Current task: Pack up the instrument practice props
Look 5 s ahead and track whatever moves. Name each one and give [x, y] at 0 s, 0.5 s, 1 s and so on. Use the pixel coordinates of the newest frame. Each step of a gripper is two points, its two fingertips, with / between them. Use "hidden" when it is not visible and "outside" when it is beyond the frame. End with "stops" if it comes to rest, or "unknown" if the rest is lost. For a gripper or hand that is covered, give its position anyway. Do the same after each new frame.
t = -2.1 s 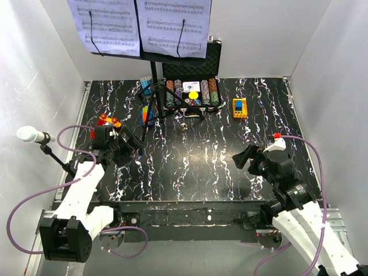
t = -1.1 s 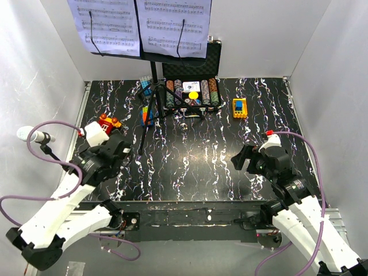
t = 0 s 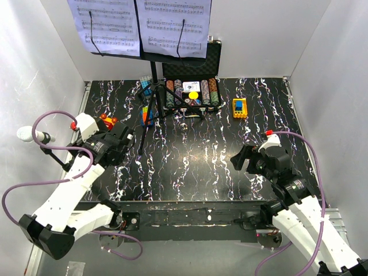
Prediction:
robot's left gripper: [77, 152]/[95, 136] [69, 156]/[90, 140] [67, 154]/[83, 139] [72, 155]/[83, 136] [76, 157]/[87, 139] [69, 166]/[82, 145] [71, 158]/[83, 139] [68, 159]/[78, 139] [64, 161]/[74, 141] [64, 159]/[72, 140] [63, 160]/[70, 142]
robot's right gripper: [232, 158]/[249, 160] [231, 157]/[248, 159] [230, 156]/[248, 159] [227, 158]/[244, 160] [225, 161]/[242, 163] [226, 160]/[242, 163] [225, 160]/[242, 163] [225, 158]/[242, 161] [222, 160]/[239, 163] stops

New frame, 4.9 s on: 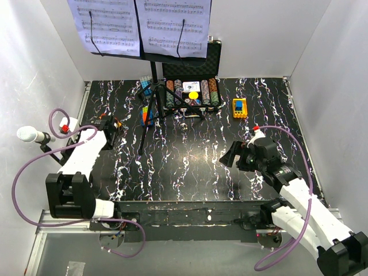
robot's left gripper: [61, 161]/[68, 143] [61, 157]/[68, 139] [55, 162]/[62, 143] [55, 160]/[61, 143] [55, 160]/[59, 147] [55, 156]/[55, 156] [55, 158]/[55, 157] [51, 166]/[57, 152] [54, 164]/[59, 155] [53, 165]/[59, 153] [51, 164]/[58, 151]

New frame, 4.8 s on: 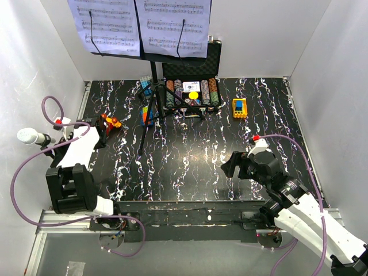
white microphone on black stand: [49, 153] [51, 148] [58, 144] [68, 142] [81, 140] [119, 139] [157, 138] [170, 140] [177, 138] stops
robot's left gripper: [51, 167]/[58, 154] [52, 160]/[57, 148] [53, 160]/[53, 159] [57, 157]/[58, 156] [80, 145]/[81, 144] [124, 135]/[125, 135] [158, 141]/[159, 141] [176, 143]/[177, 144] [176, 139]/[178, 140] [171, 135]/[178, 141] [166, 132]/[176, 140]
robot's right gripper: [222, 166]/[239, 165] [222, 166]/[239, 165] [222, 168]/[239, 167] [221, 168]/[238, 166] [221, 166]/[238, 165] [222, 164]/[240, 163] [214, 167]/[229, 162] [212, 167]/[227, 161] [214, 168]/[228, 161] stops

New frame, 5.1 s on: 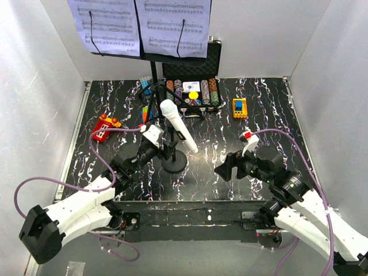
white microphone on black stand: [177, 137] [175, 136] [181, 138] [185, 138] [190, 139] [193, 140] [194, 141] [194, 142] [193, 142] [194, 140] [197, 137]
robot's left gripper: [167, 132]/[177, 140] [177, 130]/[178, 131] [182, 133]/[184, 134] [189, 131]/[190, 131] [184, 132]/[185, 132] [186, 135]/[188, 134] [185, 135]/[186, 135] [185, 136]/[186, 135] [182, 145]/[190, 143] [167, 148]/[182, 144] [168, 151]/[184, 151]
robot's right gripper: [215, 169]/[230, 162] [215, 169]/[230, 162] [214, 167]/[229, 162] [217, 165]/[232, 162] [205, 164]/[217, 165] [194, 155]/[202, 158] [191, 152]/[195, 155] [192, 156]/[200, 159] [195, 161]/[205, 164] [197, 162]/[207, 164] [198, 163]/[209, 164]

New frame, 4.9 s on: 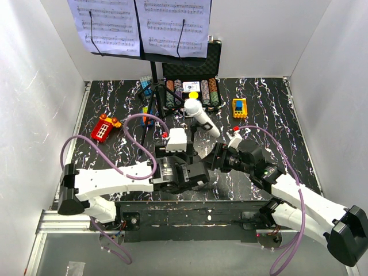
white microphone on black stand: [197, 137] [196, 138] [195, 139] [194, 140] [194, 140] [194, 140] [194, 140] [194, 140] [194, 138] [197, 146] [196, 153]
robot's left gripper: [166, 149]/[182, 149] [161, 153]/[179, 153] [170, 132]/[189, 143] [154, 76]/[181, 84] [160, 99]/[179, 110] [172, 134]/[181, 148] [182, 145]/[190, 159] [188, 135]/[193, 145] [195, 137]/[196, 140] [203, 146]/[203, 147] [197, 148]/[198, 149]
robot's right gripper: [198, 163]/[209, 164] [200, 165]/[211, 165] [206, 166]/[217, 160] [210, 167]/[222, 160] [213, 170]/[225, 162] [214, 172]/[225, 163] [214, 176]/[225, 168] [211, 174]/[222, 166] [208, 172]/[219, 165] [205, 167]/[216, 163] [198, 162]/[207, 161]

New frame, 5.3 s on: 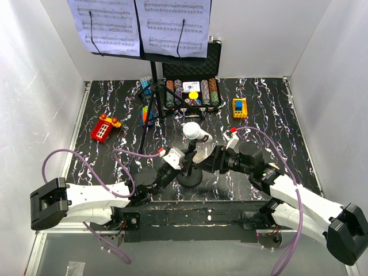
white microphone on black stand: [193, 154] [190, 154] [190, 155] [190, 155] [189, 155] [188, 154] [189, 155] [190, 156] [190, 158] [187, 160] [186, 160]
robot's left gripper: [195, 149]/[195, 149] [191, 149]/[192, 150] [189, 149]/[190, 150] [189, 151]/[190, 152] [192, 150]/[193, 151] [189, 150]/[190, 150] [190, 151]/[191, 151] [189, 151]/[191, 152] [190, 154]/[192, 154] [188, 155]/[189, 155] [186, 156]/[187, 157]
robot's right gripper: [197, 165]/[205, 165] [193, 166]/[197, 166] [190, 165]/[190, 165] [193, 166]/[193, 166] [194, 164]/[195, 164] [192, 162]/[193, 162] [195, 167]/[212, 156] [200, 166]/[213, 165] [193, 165]/[198, 172] [189, 164]/[191, 168] [188, 165]/[190, 168]

